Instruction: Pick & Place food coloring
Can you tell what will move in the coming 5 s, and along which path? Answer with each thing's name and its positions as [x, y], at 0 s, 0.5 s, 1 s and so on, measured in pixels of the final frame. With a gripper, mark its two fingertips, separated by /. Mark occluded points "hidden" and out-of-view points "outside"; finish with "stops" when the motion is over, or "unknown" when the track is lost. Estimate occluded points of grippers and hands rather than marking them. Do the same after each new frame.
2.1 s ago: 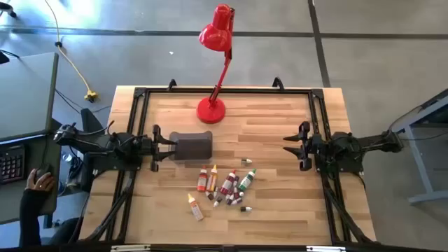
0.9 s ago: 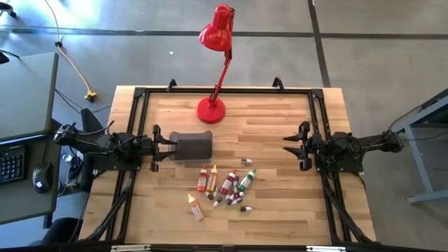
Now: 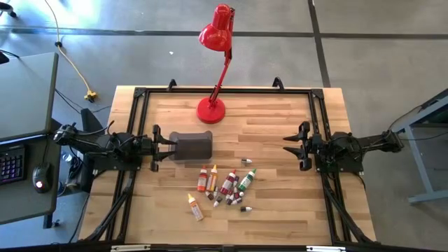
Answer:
robot's left gripper: [178, 145]/[178, 153] [178, 145]/[178, 153] [178, 145]/[178, 153] [178, 145]/[178, 153] [173, 135]/[173, 143] [184, 140]/[184, 148] [192, 168]/[193, 175] [188, 195]/[193, 197] [189, 201]/[195, 201] [189, 203]/[195, 202] [186, 199]/[193, 198]
robot's right gripper: [283, 147]/[283, 139] [283, 147]/[283, 139] [283, 147]/[283, 139] [283, 147]/[283, 139] [283, 146]/[283, 138] [285, 148]/[285, 140] [288, 130]/[291, 123] [288, 143]/[289, 134] [283, 145]/[285, 136] stops

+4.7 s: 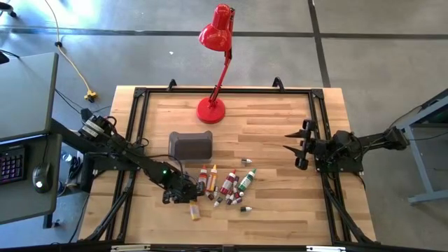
orange food coloring bottle: [194, 208] [190, 207] [186, 206] [187, 197] [189, 188] [191, 178] [192, 176] [193, 176] [200, 165] [233, 155] [258, 149]
robot's left gripper: [190, 202]/[196, 200] [184, 198]/[190, 197] [184, 198]/[188, 198] [193, 184]/[197, 186] [194, 167]/[198, 170] [195, 172]/[198, 176] [196, 167]/[199, 170] [196, 169]/[200, 173] [202, 161]/[206, 165] [238, 148]/[240, 152] [270, 149]/[270, 155]
robot's right gripper: [283, 145]/[285, 136] [283, 145]/[284, 137] [283, 145]/[284, 137] [283, 145]/[284, 137] [283, 145]/[284, 137] [283, 145]/[285, 136] [284, 145]/[285, 136] [283, 153]/[283, 144] [277, 152]/[277, 143] [270, 152]/[270, 143] [270, 153]/[270, 145]

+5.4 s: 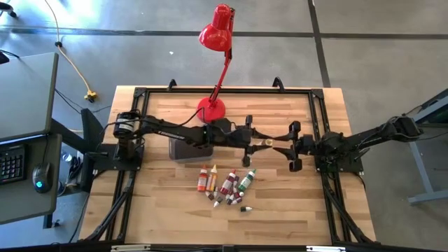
orange food coloring bottle: [267, 143] [267, 143] [267, 143] [267, 143] [268, 143] [270, 143] [274, 143] [273, 141] [271, 140] [273, 135] [264, 130]
robot's left gripper: [273, 140]/[272, 146] [273, 140]/[273, 146] [272, 141]/[272, 147] [272, 142]/[272, 147] [272, 144]/[271, 149] [277, 140]/[277, 146] [279, 141]/[279, 146] [278, 137]/[278, 145] [277, 132]/[278, 140] [264, 113]/[266, 121] [243, 103]/[246, 112]
robot's right gripper: [273, 147]/[273, 139] [272, 146]/[271, 138] [269, 149]/[269, 140] [269, 145]/[269, 136] [268, 151]/[268, 138] [272, 152]/[269, 137] [266, 150]/[266, 136] [265, 148]/[265, 140] [264, 144]/[265, 137] [268, 135]/[270, 129] [259, 129]/[262, 124]

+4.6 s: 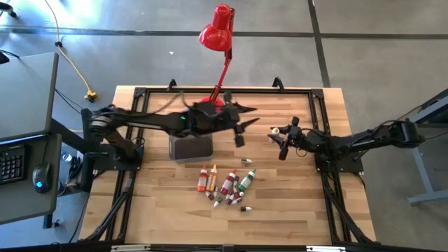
orange food coloring bottle: [274, 134] [262, 129] [250, 126] [244, 130] stops
robot's left gripper: [257, 109]/[260, 118] [243, 103]/[246, 112] [229, 92]/[233, 101] [225, 118]/[229, 127] [221, 118]/[225, 127] [221, 118]/[225, 127] [212, 117]/[216, 125] [194, 144]/[197, 151] [192, 149]/[196, 155] stops
robot's right gripper: [267, 134]/[270, 129] [256, 129]/[258, 124] [243, 126]/[247, 121] [237, 130]/[240, 125] [238, 130]/[242, 125] [238, 131]/[243, 123] [239, 123]/[245, 113] [252, 163]/[251, 150] [254, 181]/[249, 170] stops

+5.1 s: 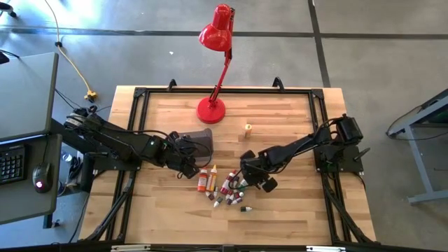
green food coloring bottle: [246, 180] hidden hidden hidden [263, 137] [261, 140] stops
robot's left gripper: [193, 149]/[197, 155] [194, 148]/[197, 154] [194, 146]/[198, 152] [194, 145]/[198, 151] [194, 146]/[198, 152] [194, 146]/[198, 152] [194, 148]/[197, 154] [196, 161]/[200, 166] [200, 178]/[205, 181] [198, 178]/[203, 182] [200, 174]/[204, 179]
robot's right gripper: [253, 178]/[249, 173] [266, 157]/[263, 152] [277, 129]/[272, 127] [270, 128]/[265, 128] [267, 131]/[261, 131] [264, 134]/[256, 135] [264, 133]/[255, 134] [265, 135]/[259, 136] [262, 140]/[265, 134] [254, 157]/[256, 147] [253, 160]/[255, 150]

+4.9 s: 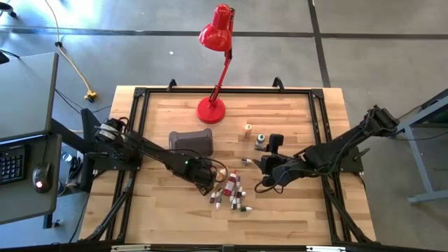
red food coloring bottle: [204, 177] hidden hidden [203, 174] hidden [220, 131] [223, 129] [251, 156] [255, 149] [255, 147] [255, 145]
robot's left gripper: [199, 173]/[203, 178] [199, 173]/[203, 180] [202, 170]/[206, 179] [205, 172]/[207, 177] [222, 153]/[225, 159] [215, 116]/[219, 123] [230, 130]/[232, 138] [258, 154]/[257, 162] [260, 145]/[260, 152] stops
robot's right gripper: [253, 159]/[255, 150] [253, 160]/[255, 150] [253, 159]/[255, 150] [253, 159]/[254, 150] [252, 158]/[254, 148] [267, 153]/[270, 143] [267, 151]/[271, 141] [265, 153]/[267, 143] [258, 150]/[259, 140] stops

